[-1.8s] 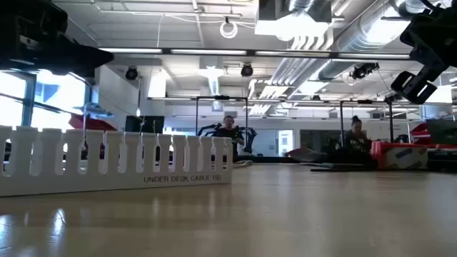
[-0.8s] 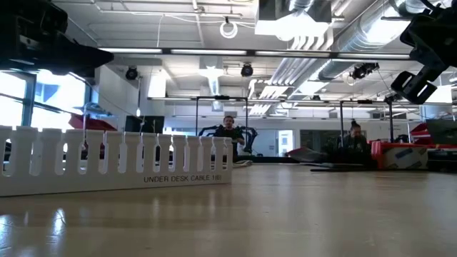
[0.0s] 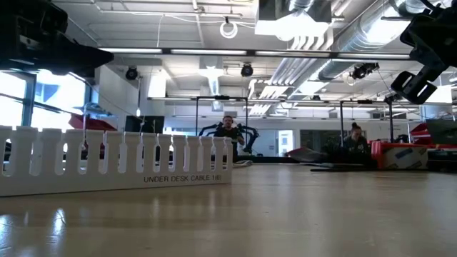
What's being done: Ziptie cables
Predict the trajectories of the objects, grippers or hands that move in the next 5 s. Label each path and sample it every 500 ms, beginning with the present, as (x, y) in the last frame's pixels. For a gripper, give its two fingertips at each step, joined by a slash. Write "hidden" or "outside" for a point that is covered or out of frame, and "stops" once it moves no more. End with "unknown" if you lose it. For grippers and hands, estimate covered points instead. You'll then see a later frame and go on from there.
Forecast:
white slotted cable tray: (109, 160) (109, 160) (109, 160) (109, 160) (109, 160) (107, 157) (170, 119) (232, 80) (182, 107) (182, 139) (177, 161)
bundle of multicolored wires: (196, 166) (196, 166) (196, 166) (196, 166) (196, 166) (196, 166) (200, 166) (203, 166) (206, 168) stops
robot's left gripper: (111, 55)/(111, 55) (104, 17)/(104, 17) (112, 0)/outside (123, 74)/(107, 62) (128, 136)/(127, 130) (124, 178)/(124, 178) (233, 79)/(233, 79) (311, 24)/(311, 24) (264, 106)/(264, 106) (238, 161)/(239, 160) (172, 158)/(166, 150)

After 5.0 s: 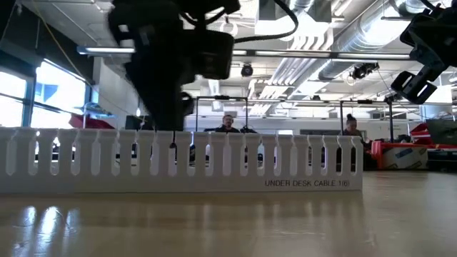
white slotted cable tray: (177, 161) (194, 133) (225, 106) (368, 140) (391, 170) (368, 181) (368, 181) (368, 181) (368, 181) (368, 181) (433, 166)
robot's left gripper: (172, 158)/(166, 150) (168, 139)/(168, 139) (300, 119)/(300, 119) (381, 154)/(382, 153) (375, 159)/(387, 144) (370, 116)/(382, 90) (259, 113)/(267, 107) (255, 143)/(265, 140) (256, 151)/(267, 148) (248, 164)/(239, 159) (399, 110)/(407, 101)

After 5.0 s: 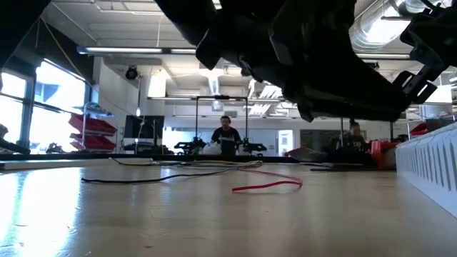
bundle of multicolored wires: (206, 171) (206, 171) (206, 171) (206, 171) (206, 171) (206, 171) (210, 154) (219, 107) (186, 41) (110, 28) (73, 34)
robot's left gripper: (399, 110)/(407, 101) (381, 157)/(385, 150) (377, 133)/(377, 133) (268, 137)/(276, 136) (249, 149)/(260, 150) (250, 163)/(262, 165) (255, 167)/(257, 168) (265, 22)/(265, 22) outside outside outside

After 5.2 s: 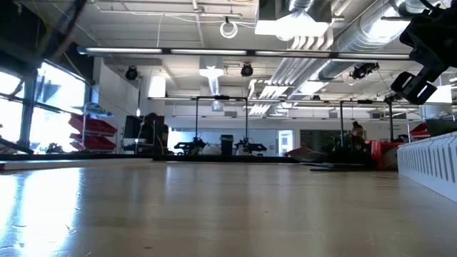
bundle of multicolored wires: (59, 37) (131, 133) (171, 174) (179, 175) stops
robot's left gripper: outside (309, 109)/(309, 109) (316, 109)/(325, 103) (209, 76)/(214, 73) (211, 104)/(215, 101) (238, 113)/(243, 110) (236, 155)/(239, 156) (220, 161)/(222, 165) (176, 138)/(178, 143) (203, 140)/(205, 144) (209, 148)/(211, 152)
robot's right gripper: (414, 28)/(414, 28) (414, 28)/(414, 28) (414, 28)/(414, 28) (384, 36)/(384, 36) (353, 41)/(353, 42) (321, 103)/(320, 106) (319, 165)/(316, 164) (307, 174)/(306, 174) (228, 121)/(228, 121) (353, 140)/(344, 139) (368, 161)/(354, 159)

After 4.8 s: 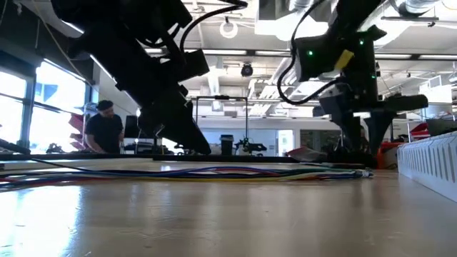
black zip tie: (341, 169) (341, 169) (334, 169) (326, 169) (318, 169) (289, 160) (248, 144) (235, 143) (230, 147) (225, 151) (243, 137)
robot's left gripper: (208, 146)/(210, 151) (211, 146)/(213, 151) (219, 140)/(222, 143) (249, 140)/(253, 143) (250, 141)/(253, 143) (250, 140)/(253, 143) (274, 129)/(277, 136) (282, 139)/(283, 139) (282, 136)/(282, 136) stops
robot's right gripper: (370, 154)/(356, 152) (381, 170)/(365, 169) (356, 167)/(355, 167) (318, 149)/(318, 149) (305, 170)/(296, 166) (291, 164)/(290, 164) (292, 128)/(292, 128) (294, 125)/(294, 125) (300, 129)/(291, 127) (290, 122)/(283, 121) (294, 119)/(293, 119)

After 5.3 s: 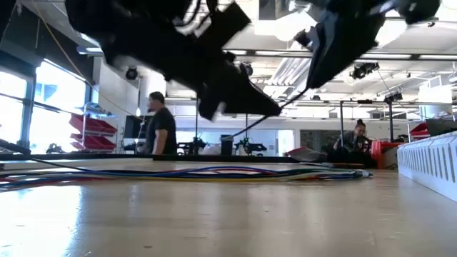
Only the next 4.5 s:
black zip tie: (268, 116) (282, 48) (347, 65) (381, 94) (362, 73) (350, 73) (337, 73) (332, 73) (337, 73) (338, 73)
robot's left gripper: (276, 106)/(279, 110) (210, 137)/(209, 141) (197, 172)/(188, 181) (192, 165)/(179, 177) (191, 175)/(185, 189) (180, 191)/(174, 200) (182, 151)/(175, 150) (184, 175)/(165, 184) (216, 135)/(206, 136) (190, 159)/(180, 170)
robot's right gripper: (313, 84)/(313, 84) outside outside stops

